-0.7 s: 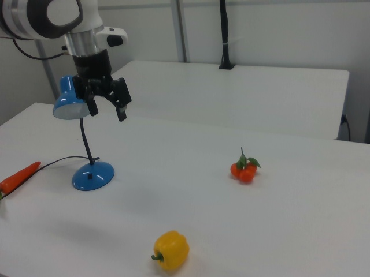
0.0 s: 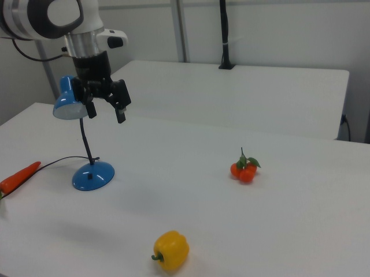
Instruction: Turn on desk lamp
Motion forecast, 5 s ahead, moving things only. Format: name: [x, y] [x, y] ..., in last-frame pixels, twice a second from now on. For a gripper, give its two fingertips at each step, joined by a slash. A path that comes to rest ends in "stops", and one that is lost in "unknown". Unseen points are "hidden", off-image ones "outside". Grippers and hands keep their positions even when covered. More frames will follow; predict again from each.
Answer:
black two-finger gripper: [92, 117]/[121, 122] [99, 121]/[117, 124] [104, 128]/[113, 129] [106, 139]/[110, 138] [102, 160]/[105, 159] [97, 175]/[100, 174] [92, 174]/[95, 174] [90, 176]/[92, 175] [90, 177]/[92, 176] stops

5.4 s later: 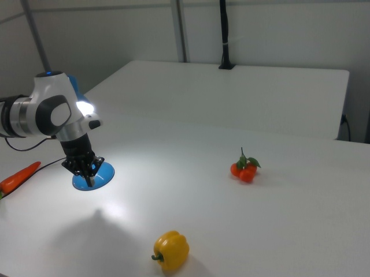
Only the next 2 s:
black two-finger gripper: [90, 186]/[93, 185] [93, 162]/[96, 161] [96, 138]/[100, 137] [94, 124]/[105, 124] [88, 118]/[113, 120]

